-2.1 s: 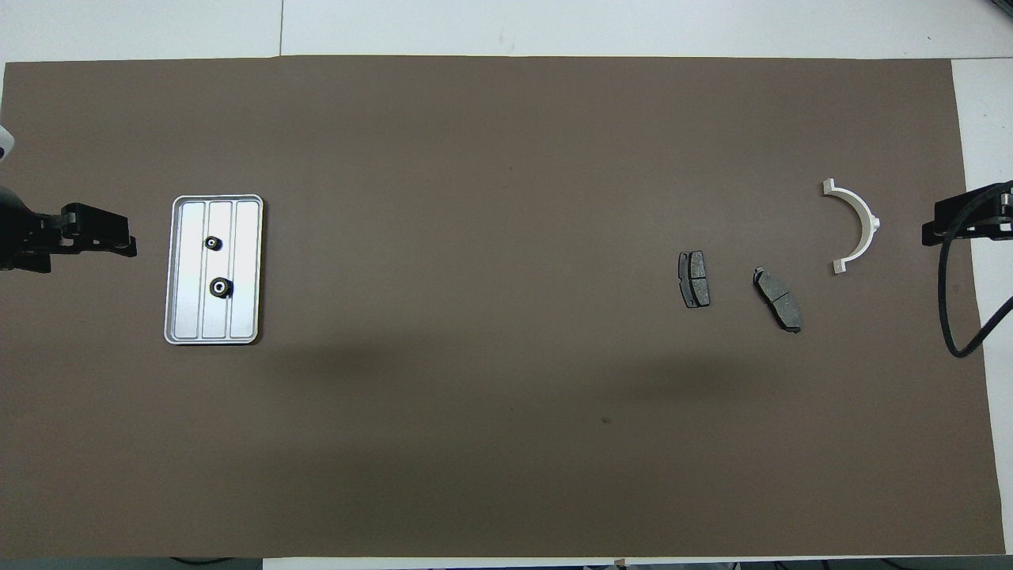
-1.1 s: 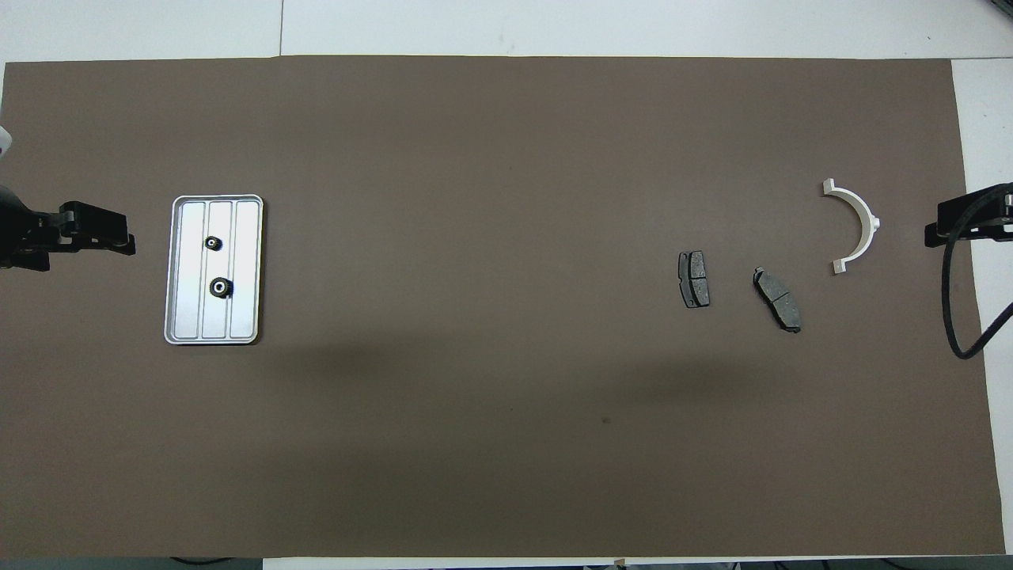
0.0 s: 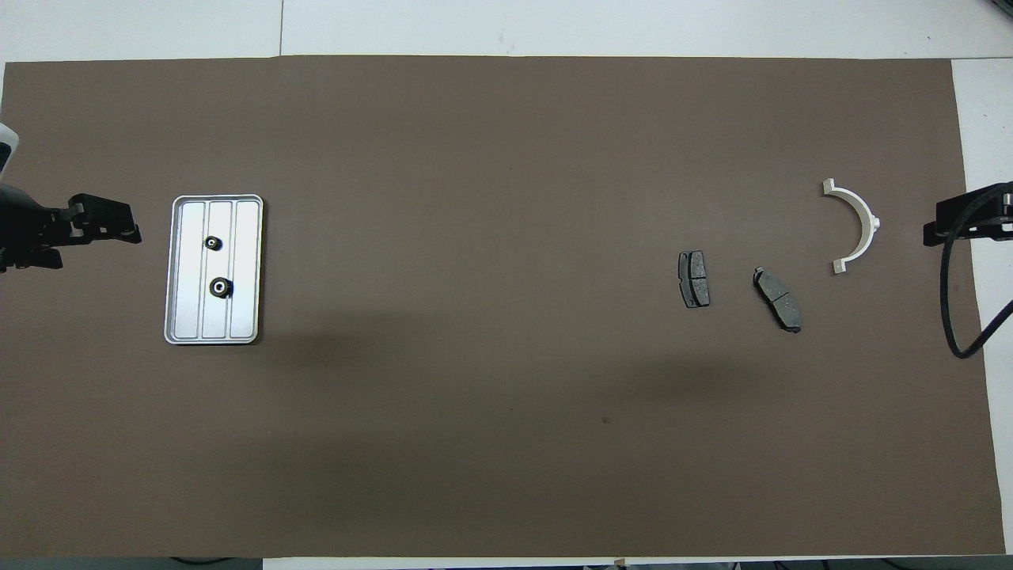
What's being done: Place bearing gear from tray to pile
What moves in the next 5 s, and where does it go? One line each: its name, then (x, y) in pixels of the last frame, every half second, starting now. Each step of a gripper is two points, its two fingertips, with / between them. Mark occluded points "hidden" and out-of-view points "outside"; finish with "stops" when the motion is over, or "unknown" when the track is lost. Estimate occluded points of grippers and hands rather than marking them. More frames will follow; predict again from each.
large black bearing gear: (220, 287) (220, 287) (220, 287) (220, 287) (220, 287) (220, 287) (220, 287) (220, 287) (220, 286) (229, 269) (282, 254)
robot's left gripper: (129, 233)/(54, 257) (172, 241)/(107, 263) (213, 268)/(163, 287) (229, 276)/(184, 292) (232, 279)/(193, 292) (233, 279)/(194, 292) (234, 278)/(196, 290) (230, 278)/(206, 286) (228, 279)/(208, 286) (231, 259)/(211, 267) (317, 240)/(298, 253)
robot's right gripper: outside/(931, 236) outside/(947, 230) outside/(936, 228) outside/(938, 216) (1011, 220)/(926, 207) (993, 194)/(908, 182) (980, 188)/(896, 177) (967, 182)/(885, 172) (902, 165)/(826, 158) (862, 158)/(789, 154) (849, 160)/(777, 158)

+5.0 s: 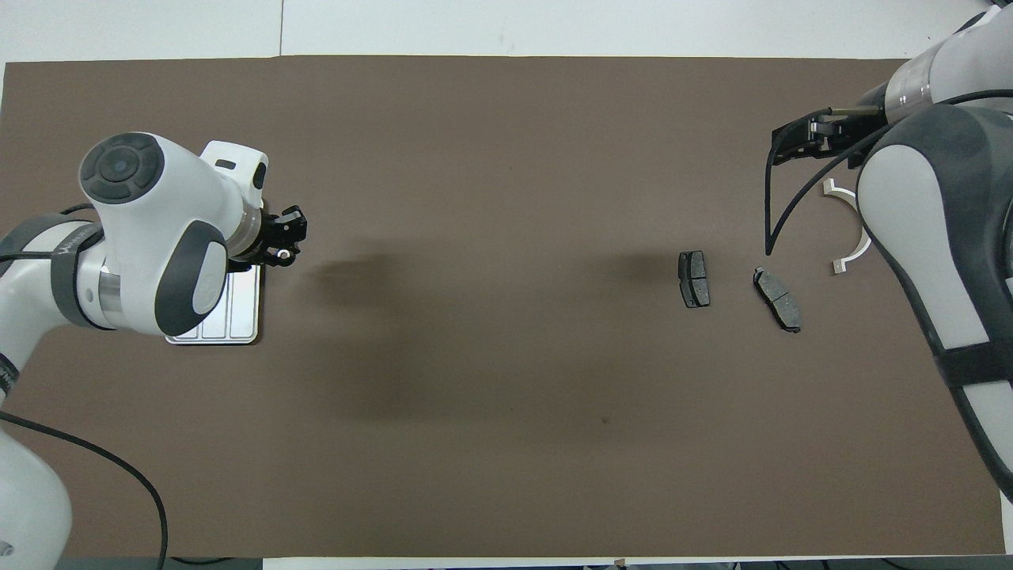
large black bearing gear: (283, 253) hidden hidden hidden (448, 275) (448, 275) (448, 275) (448, 275) hidden hidden hidden
robot's left gripper: (318, 240)/(299, 252) (436, 260)/(419, 273) (451, 265)/(434, 277) (459, 253)/(420, 282) (394, 230)/(357, 259) (282, 220)/(239, 242) (223, 229)/(183, 244) (224, 236)/(190, 247) stops
robot's right gripper: (849, 160)/(777, 158) (818, 161)/(747, 164) (827, 159)/(756, 162) (833, 160)/(763, 162) (767, 160)/(697, 165) (670, 183)/(603, 198) (580, 221)/(522, 235) (550, 238)/(494, 255) (513, 252)/(457, 270) (492, 239)/(436, 255) (471, 232)/(414, 245)

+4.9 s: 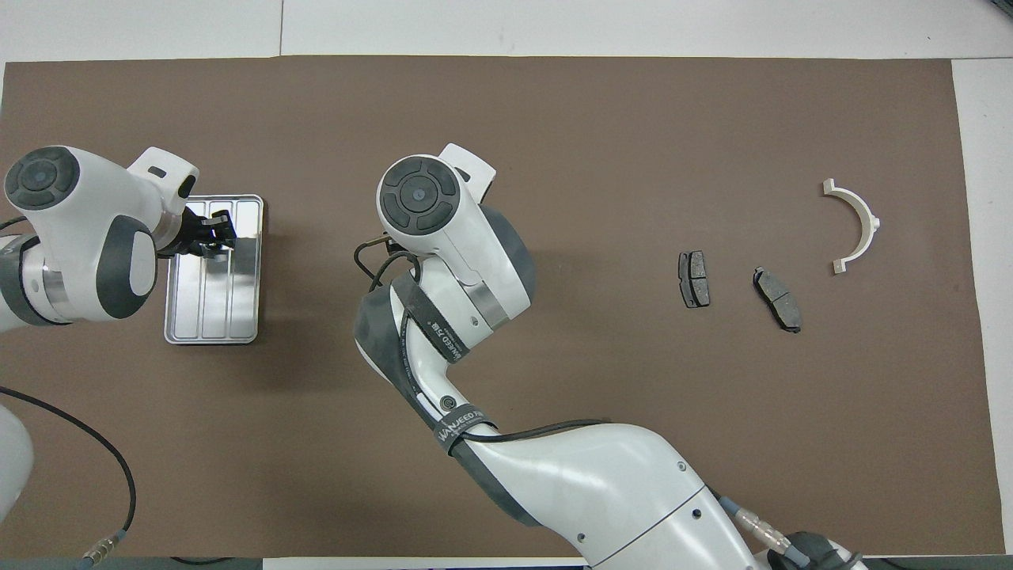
robot's right gripper: (472, 232)/(416, 245) (472, 233)/(417, 246) (471, 253)/(416, 263) (481, 264)/(428, 272) (471, 272)/(417, 280) (473, 274)/(419, 281) (471, 275)/(427, 280) (459, 275)/(436, 278) (459, 275)/(437, 278) (480, 241)/(458, 242) (557, 189)/(533, 187)

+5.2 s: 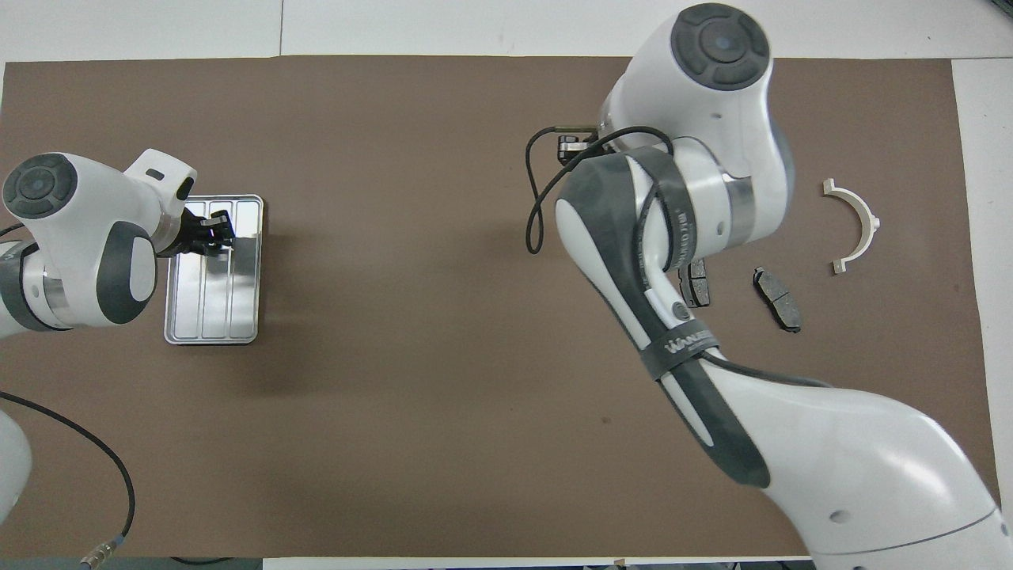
small black bearing gear: (212, 242) (214, 244) (242, 236) hidden hidden hidden hidden hidden (442, 261) stops
robot's left gripper: (223, 237)/(198, 245) (218, 238)/(204, 243) (239, 236)/(226, 242) (349, 227)/(338, 237) (448, 256)/(438, 266) (449, 249)/(439, 259) (445, 254)/(435, 264) (451, 246)/(423, 274) (397, 196)/(360, 240) (278, 195)/(226, 238) (163, 233)/(91, 272)
robot's right gripper: (613, 173)/(588, 171) (806, 162)/(780, 160) (877, 178)/(852, 176) (837, 176)/(814, 175) (806, 177)/(785, 177) (787, 190)/(766, 190) (771, 206)/(751, 207) (771, 207)/(749, 207) (777, 205)/(744, 206) (791, 163)/(733, 168) (869, 140)/(802, 141)

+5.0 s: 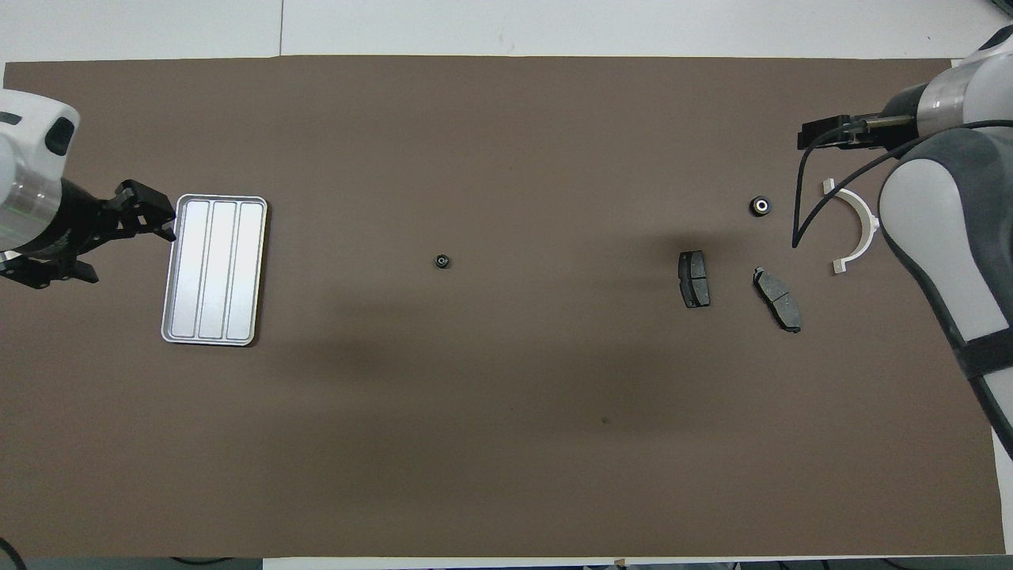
robot's left gripper: (161, 234)/(88, 273) (98, 281)/(14, 314) (114, 249)/(38, 278) (138, 246)/(63, 272) (143, 246)/(69, 271) (163, 248)/(88, 270) (159, 245)/(83, 268) (163, 244)/(88, 266) stops
robot's right gripper: (870, 140)/(803, 142) (903, 209)/(828, 201) (797, 214)/(716, 205) (623, 209)/(549, 220) (551, 196)/(485, 209) (500, 191)/(439, 198) (472, 215)/(413, 218) (467, 224)/(409, 227) (471, 233)/(415, 235) (462, 243)/(406, 244) (476, 251)/(423, 250)

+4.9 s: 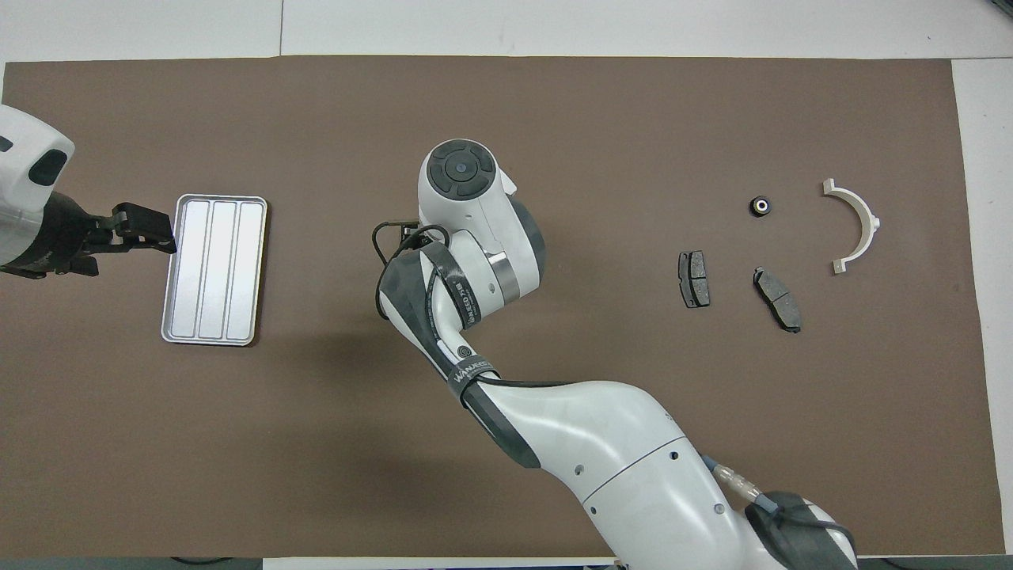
robot's right gripper: (475, 250)/(422, 249) (474, 258)/(420, 256) (465, 261)/(421, 260) (450, 261)/(434, 261) (462, 242)/(446, 241) (520, 183)/(502, 180) (712, 153)/(693, 150) (783, 185)/(765, 183) (779, 183)/(762, 180) (771, 181)/(754, 179) (754, 180)/(738, 178)

